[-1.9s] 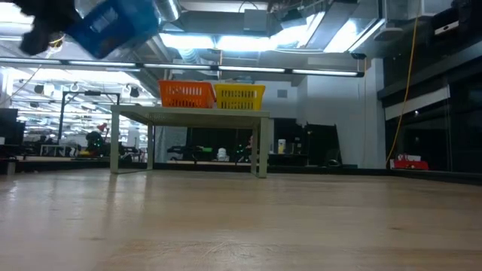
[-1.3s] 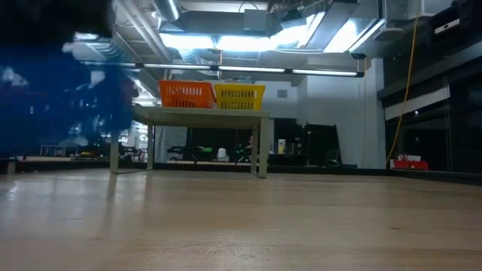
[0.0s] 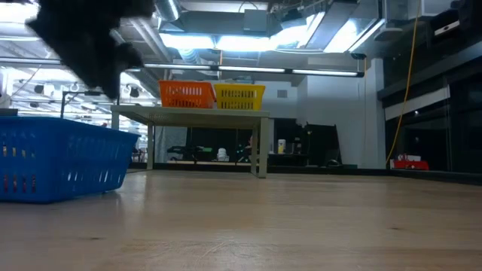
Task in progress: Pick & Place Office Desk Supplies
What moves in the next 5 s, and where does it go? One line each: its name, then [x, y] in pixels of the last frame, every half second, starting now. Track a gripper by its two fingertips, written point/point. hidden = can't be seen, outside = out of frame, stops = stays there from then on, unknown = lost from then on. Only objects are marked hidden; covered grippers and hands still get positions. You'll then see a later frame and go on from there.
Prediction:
blue plastic basket: [51, 159] [51, 159] [51, 159] [51, 159] [51, 159] [54, 160] [54, 160] [54, 160] [41, 160] [33, 159] [34, 156]
left gripper: [95, 88]/[114, 99] [0, 30]/[20, 36] [0, 109]/[5, 114] [0, 68]/[36, 60] [20, 100]/[55, 82] [124, 53]/[157, 32] [32, 83]/[66, 83] [88, 95]/[117, 95] [104, 129]/[120, 131] [99, 151]/[107, 155] [76, 147]/[82, 151]

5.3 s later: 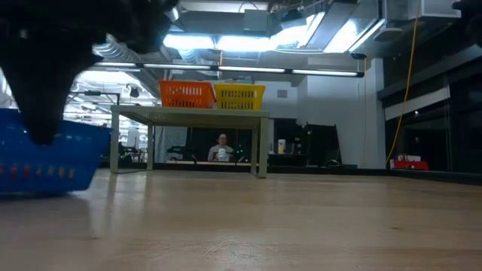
blue plastic basket: [33, 152] [32, 74] [61, 38] [79, 11] [63, 18] [83, 26] [89, 35] [99, 53] [110, 70] [120, 77] [129, 83]
left gripper: [39, 142]/[44, 145] [14, 45]/[20, 47] outside outside outside outside outside [87, 33]/[91, 35] [98, 60]/[101, 62] [110, 66]/[113, 68] [122, 72]/[125, 74]

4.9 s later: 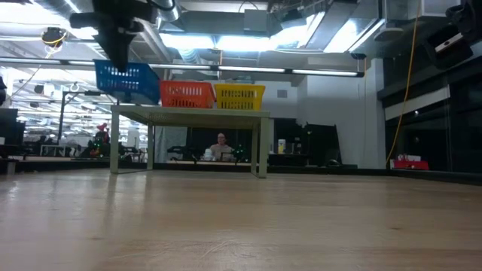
blue plastic basket: [128, 82] [135, 87] [142, 93] stops
left gripper: [120, 71]/[123, 72] [130, 79]/[133, 81] [140, 87]/[142, 89] [140, 89]/[142, 90] [137, 90]/[139, 91] [136, 90]/[141, 90] [139, 68]/[146, 64] outside outside outside outside

